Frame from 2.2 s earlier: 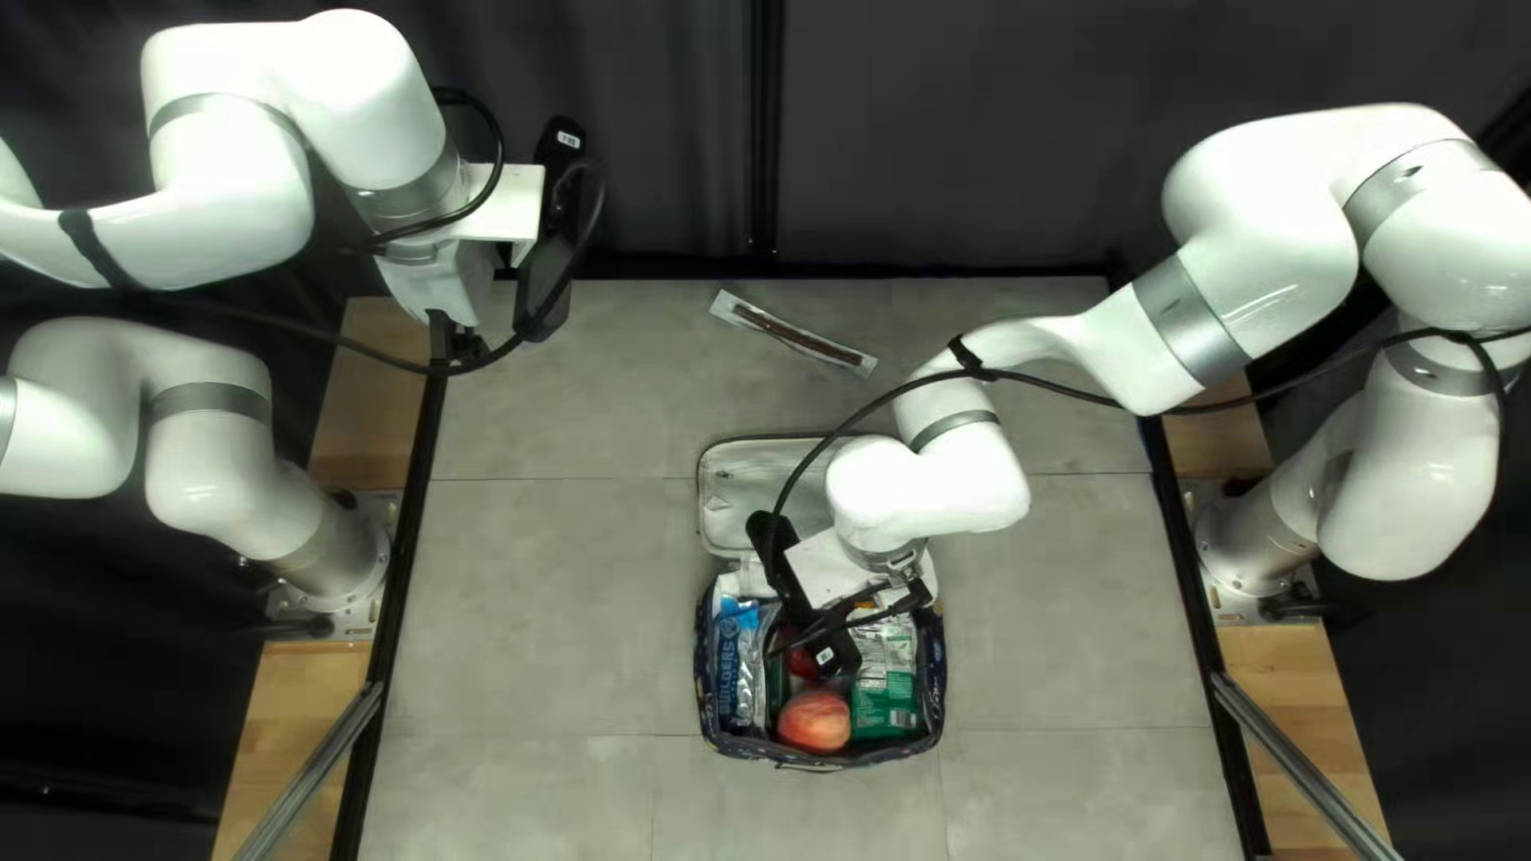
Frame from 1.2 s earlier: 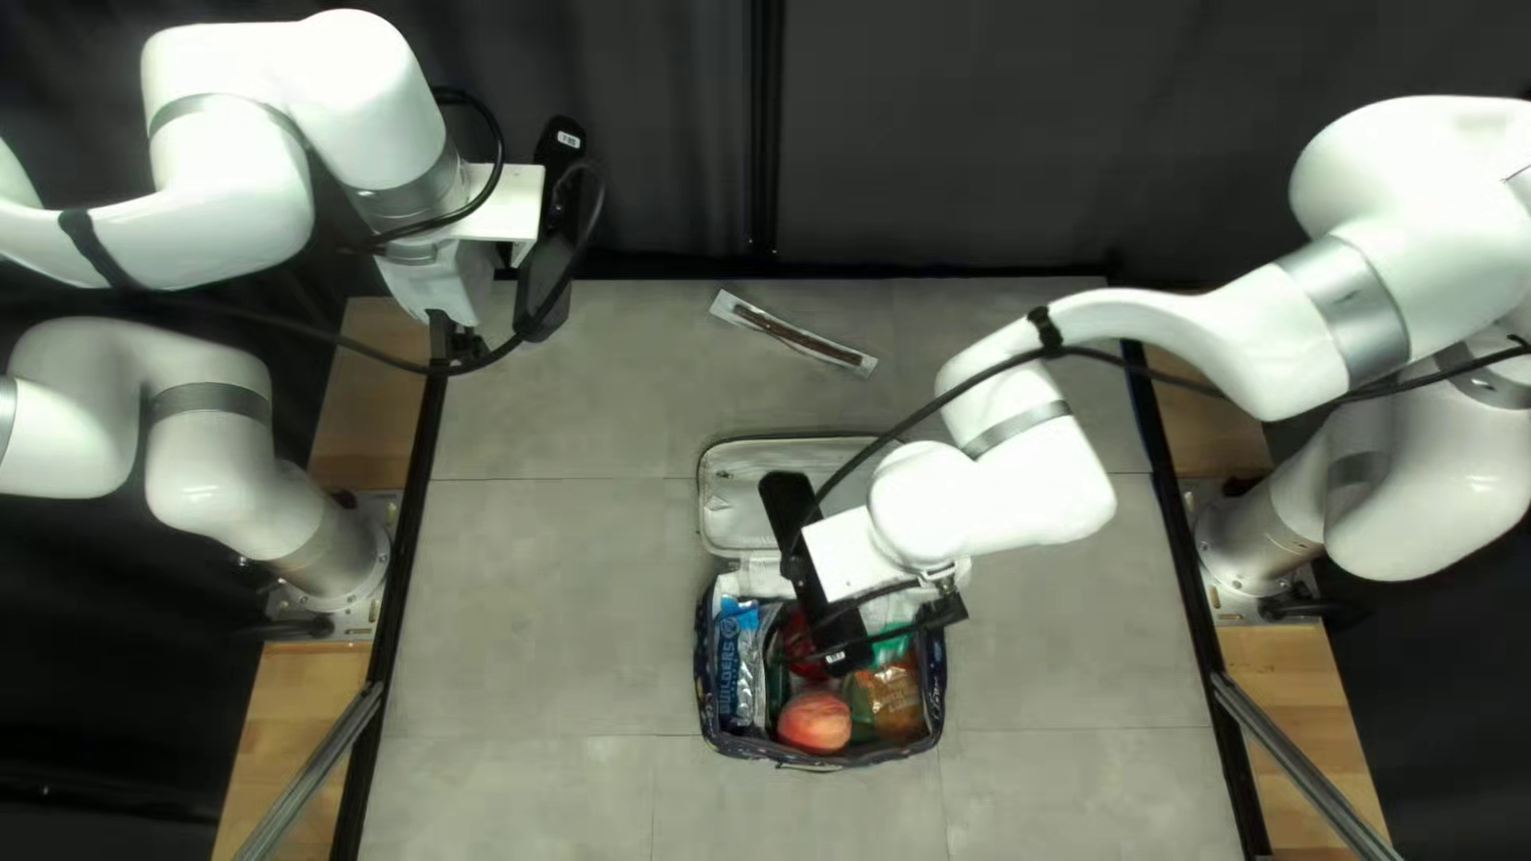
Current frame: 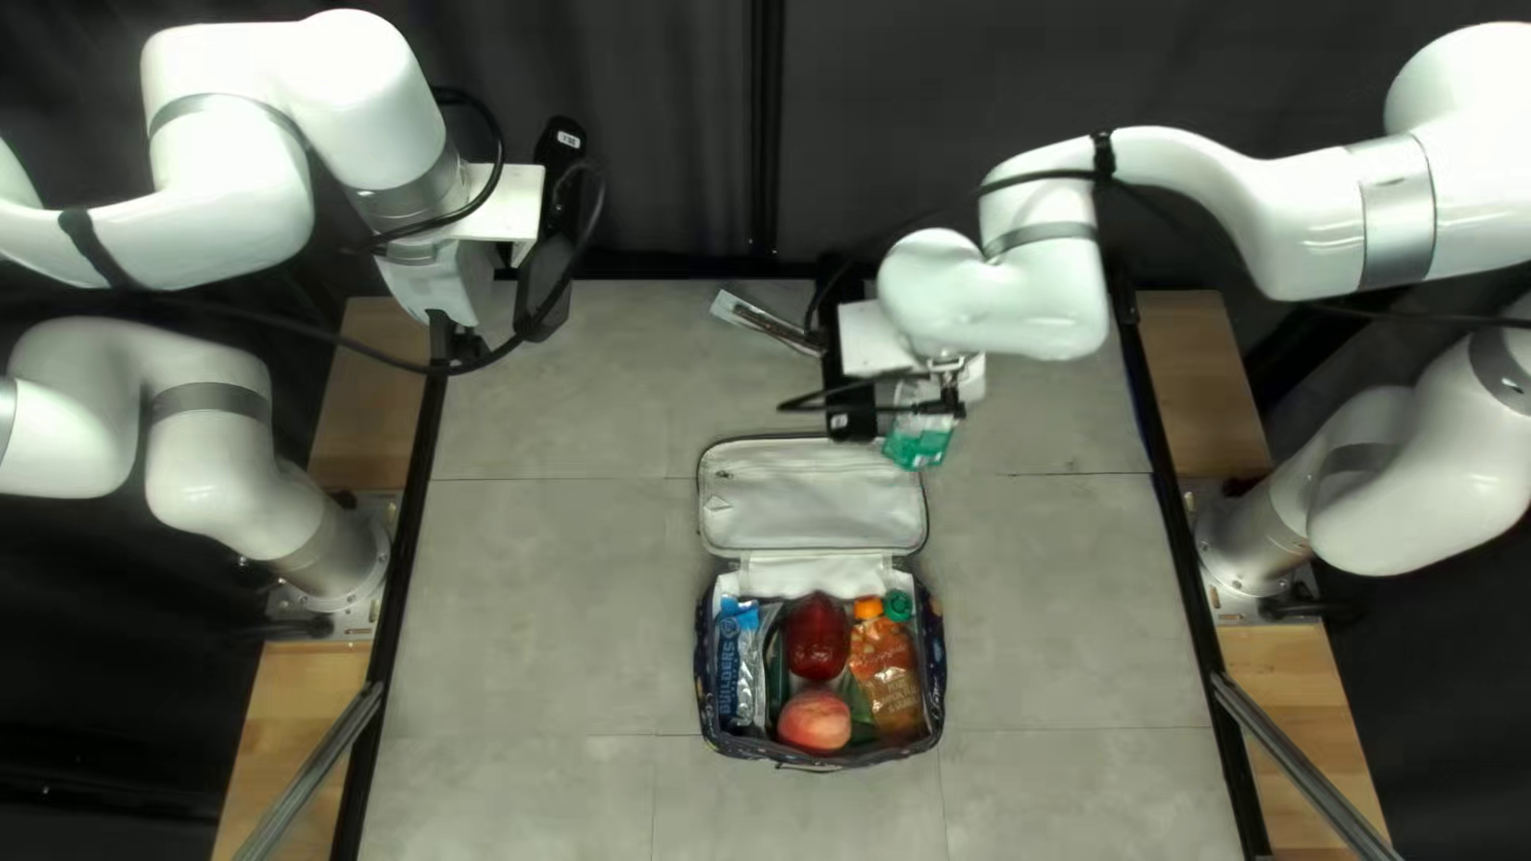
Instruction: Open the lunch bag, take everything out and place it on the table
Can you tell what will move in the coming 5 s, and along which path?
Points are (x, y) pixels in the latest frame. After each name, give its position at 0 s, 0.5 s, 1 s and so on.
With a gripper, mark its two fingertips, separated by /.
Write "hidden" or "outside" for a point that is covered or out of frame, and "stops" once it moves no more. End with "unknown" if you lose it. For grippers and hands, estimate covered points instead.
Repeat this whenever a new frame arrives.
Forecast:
green and white squeeze pouch: (921, 414) (953, 345) (974, 296) (984, 316) (989, 335) stops
right gripper: (928, 366)/(931, 387) (963, 297)/(960, 318) (988, 250)/(984, 272) (999, 271)/(994, 293) (1003, 289)/(996, 324) (982, 345)/(980, 400) (939, 447)/(951, 517) (896, 548)/(922, 634) stops

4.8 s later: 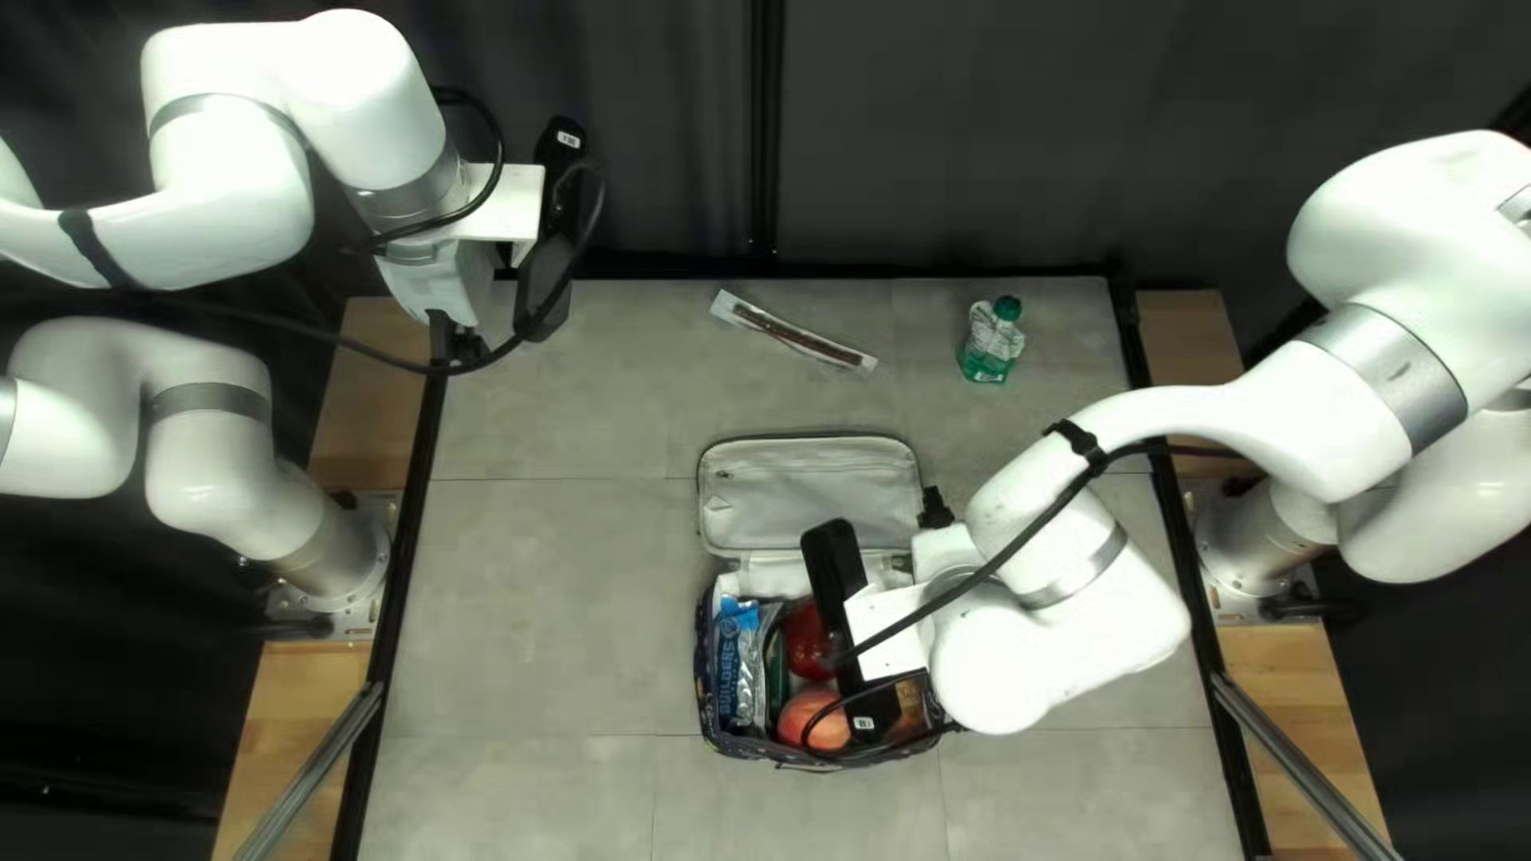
orange squeeze pouch: (885, 672) (885, 672) (885, 672) (885, 672) (885, 672) (885, 672) (885, 674) (883, 679) (887, 664) (881, 603) (866, 615)
right gripper: (895, 557)/(923, 643) (892, 557)/(918, 642) (883, 559)/(906, 642) (871, 564)/(892, 643) (862, 578)/(881, 652) (857, 583)/(876, 655) (852, 595)/(869, 651) (856, 616)/(864, 637) (863, 599)/(870, 619) (866, 552)/(873, 574) (848, 563)/(858, 585)

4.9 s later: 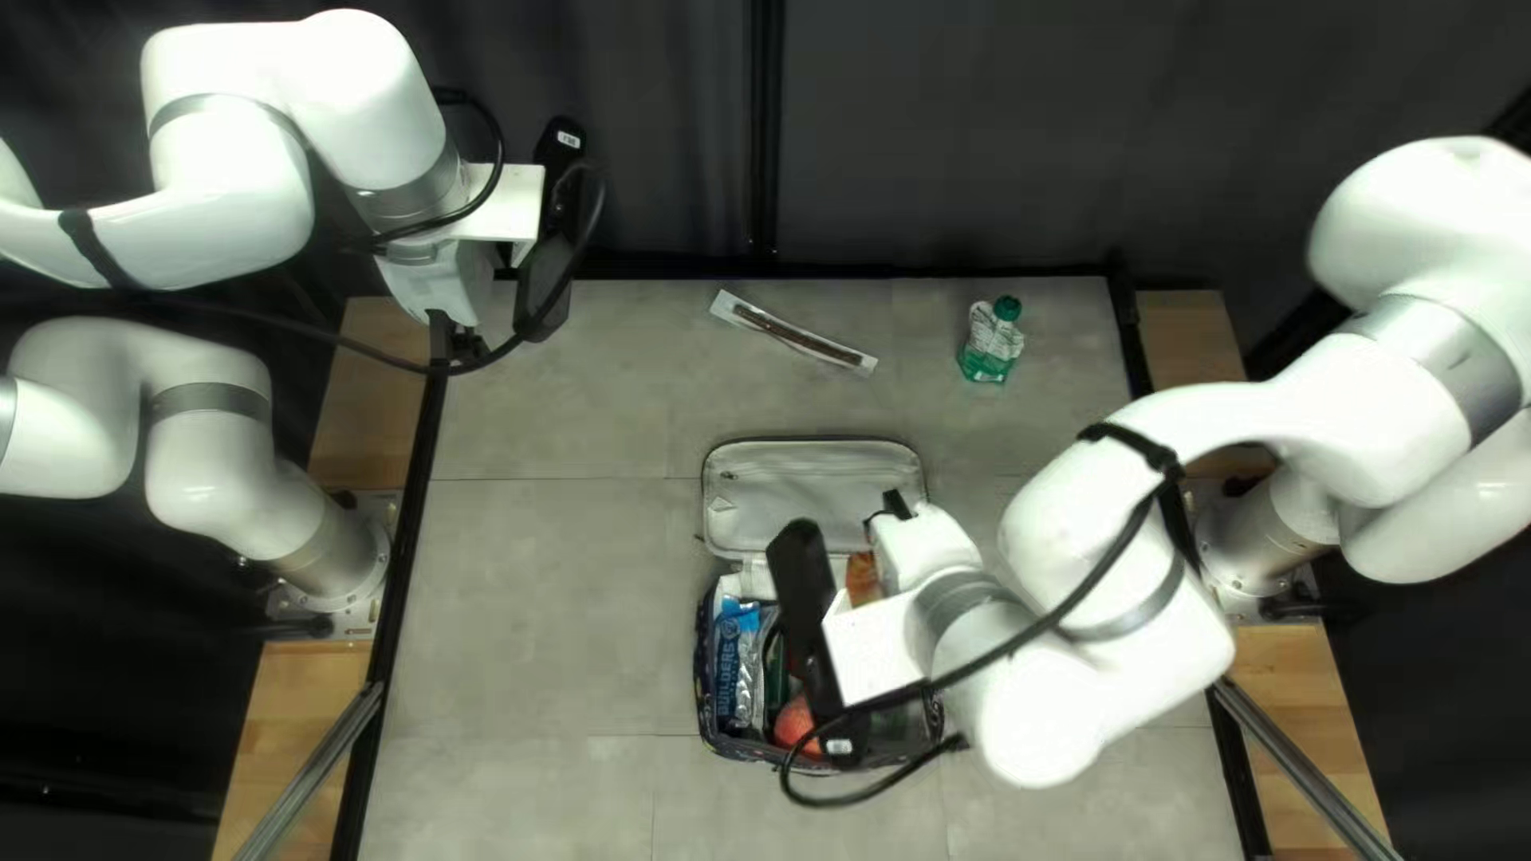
orange squeeze pouch: (873, 603) (829, 673) (854, 640) (864, 627) (864, 627) (864, 627) (864, 629) (865, 629) (866, 615) (868, 588) hidden
right gripper: (856, 550)/(866, 572) (808, 631)/(820, 654) (848, 669)/(875, 733) (866, 612)/(901, 695) (848, 510)/(876, 590) (828, 520)/(856, 591) (824, 536)/(847, 592) (835, 552)/(849, 583) (845, 548)/(854, 567) (860, 527)/(869, 548) (911, 575)/(920, 596)

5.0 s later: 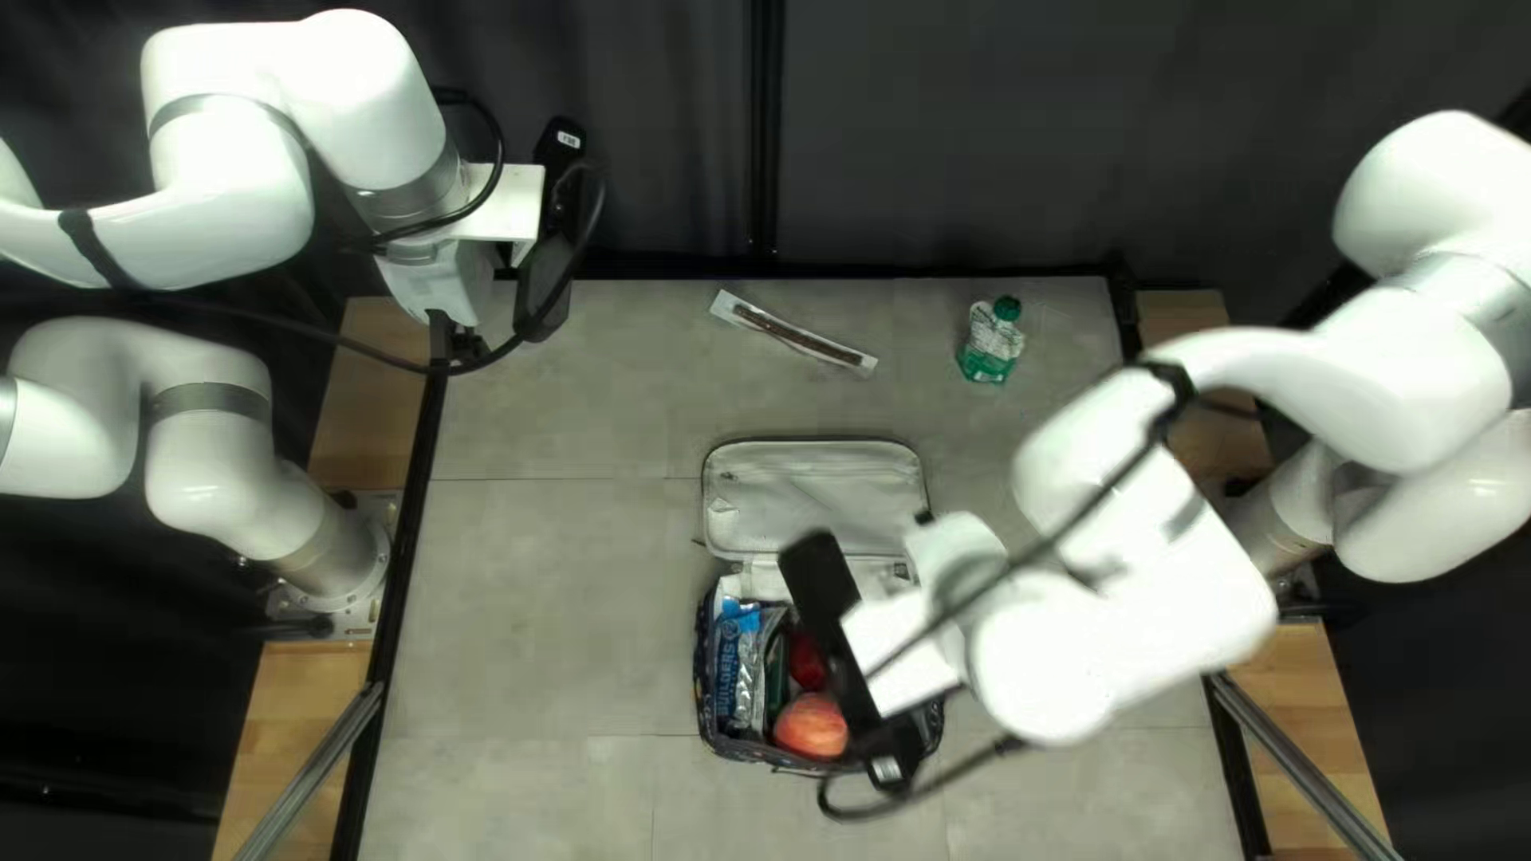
orange squeeze pouch: hidden hidden (1043, 741) (1034, 743) (1028, 742) (1026, 744) (991, 753) (988, 760) (987, 770) (982, 784) (981, 796)
right gripper: (904, 567)/(914, 588) (984, 666)/(994, 688) (1026, 699)/(1037, 721) (1026, 705)/(1038, 727) (1021, 704)/(1033, 725) (1019, 705)/(1031, 727) (982, 717)/(996, 738) (981, 727)/(995, 746) (980, 739)/(994, 758) (975, 755)/(989, 774) (966, 764)/(999, 809)

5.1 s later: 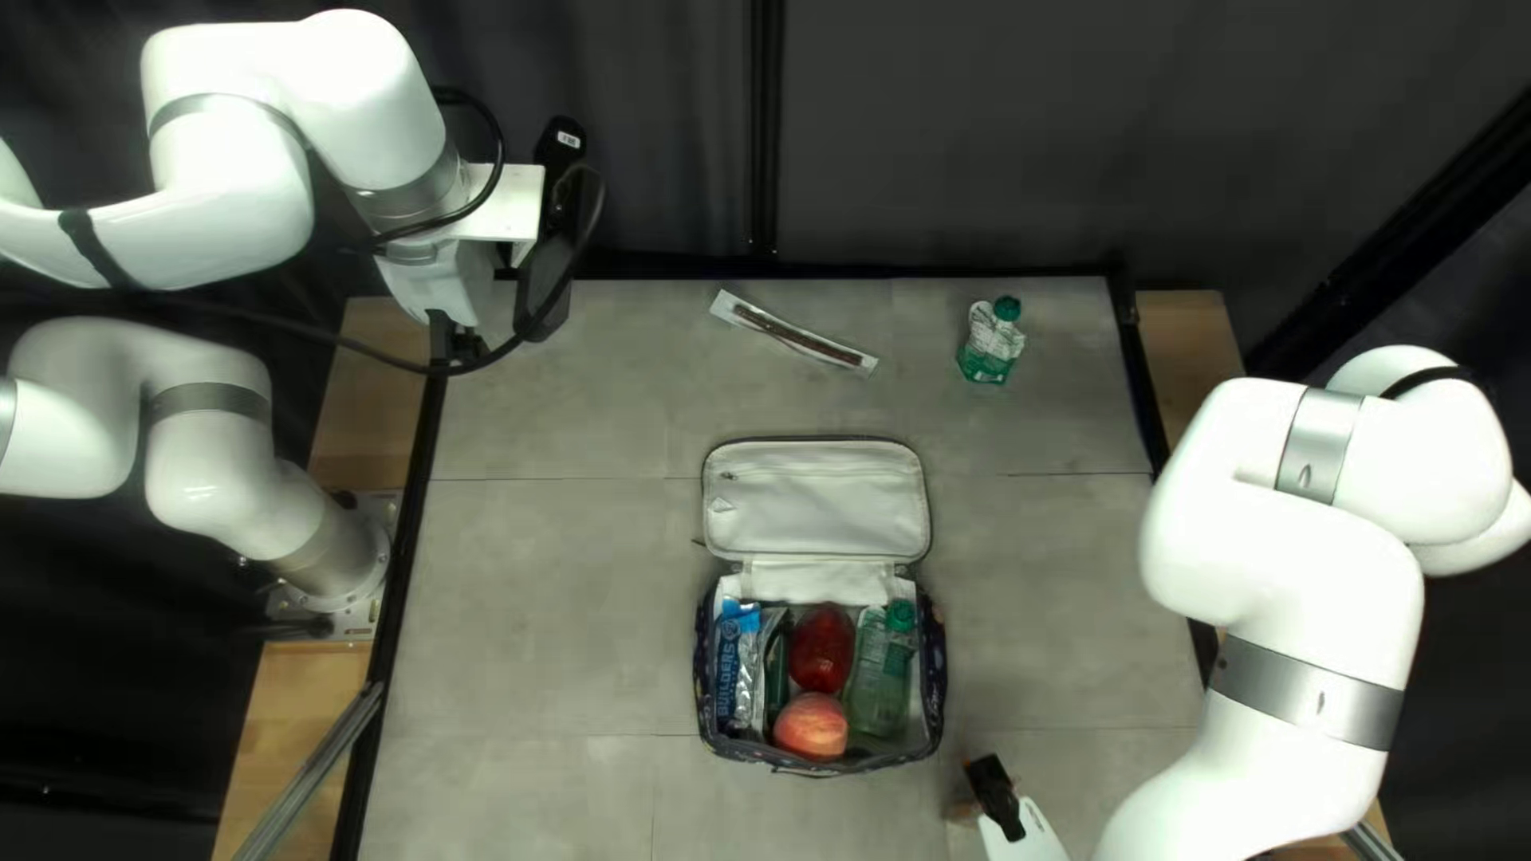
left gripper: (443, 368)/(474, 359) (443, 368)/(474, 359) (443, 368)/(474, 359) (443, 368)/(474, 359) (443, 368)/(474, 359) (443, 368)/(474, 359) (443, 368)/(474, 359) (554, 452)/(596, 423) (687, 551)/(742, 500) (783, 628)/(850, 568) (784, 649)/(860, 614)
right gripper: (964, 765)/(1002, 818) (957, 752)/(999, 821) (956, 647)/(988, 725) (955, 543)/(977, 628) (967, 420)/(982, 512) (1061, 257)/(1054, 311) (1131, 145)/(1109, 179) (1141, 129)/(1117, 160) stops

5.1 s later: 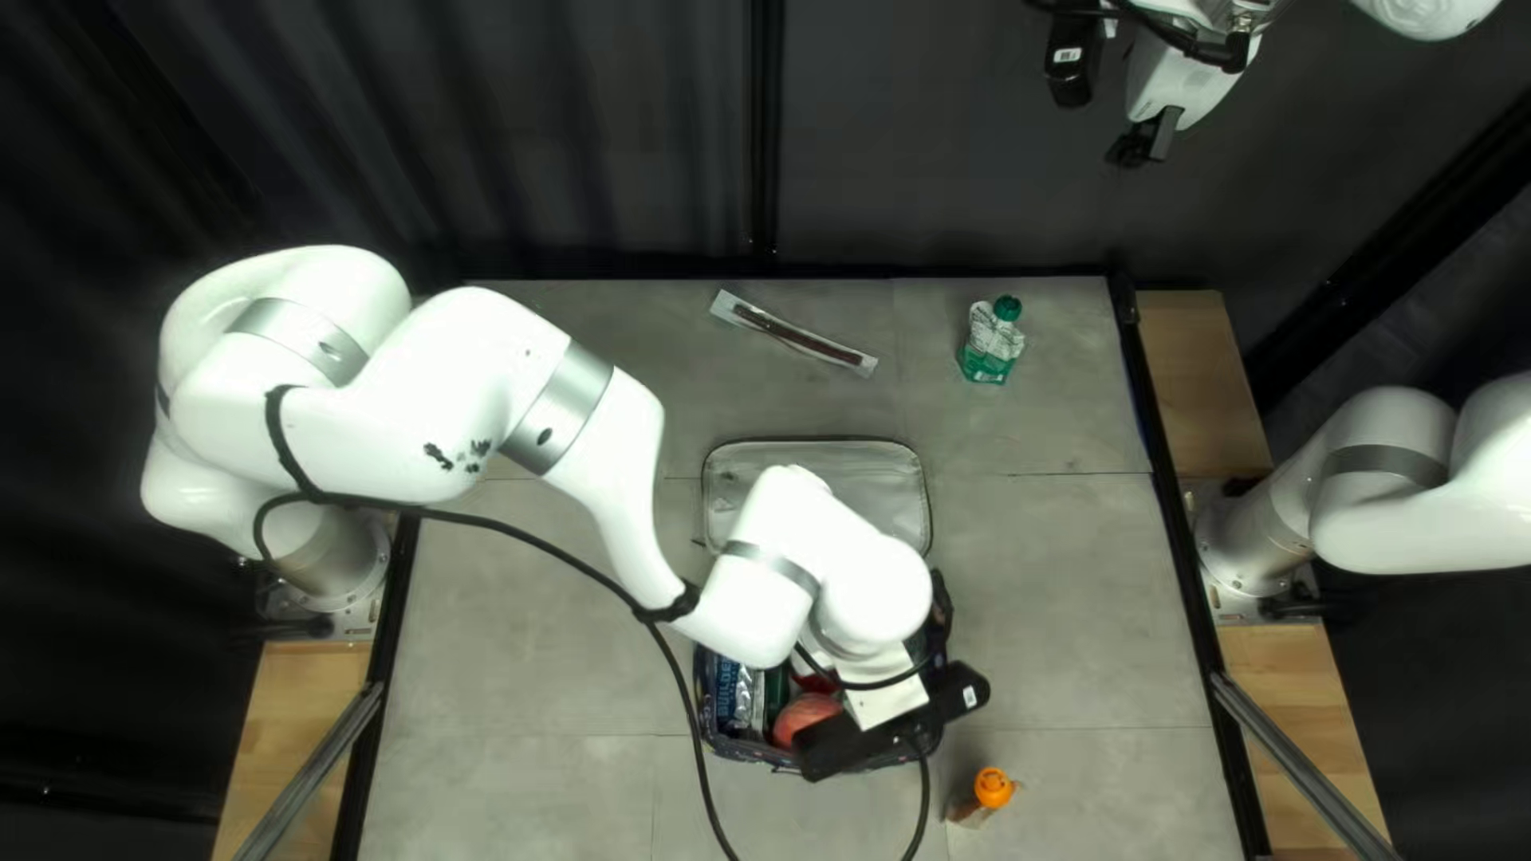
left gripper: (785, 653)/(861, 622) (782, 660)/(861, 640) (789, 660)/(852, 643) (770, 600)/(833, 577) (740, 525)/(801, 496) (675, 400)/(728, 369) (687, 419)/(737, 383) (678, 415)/(737, 377) (670, 411)/(737, 371) stops

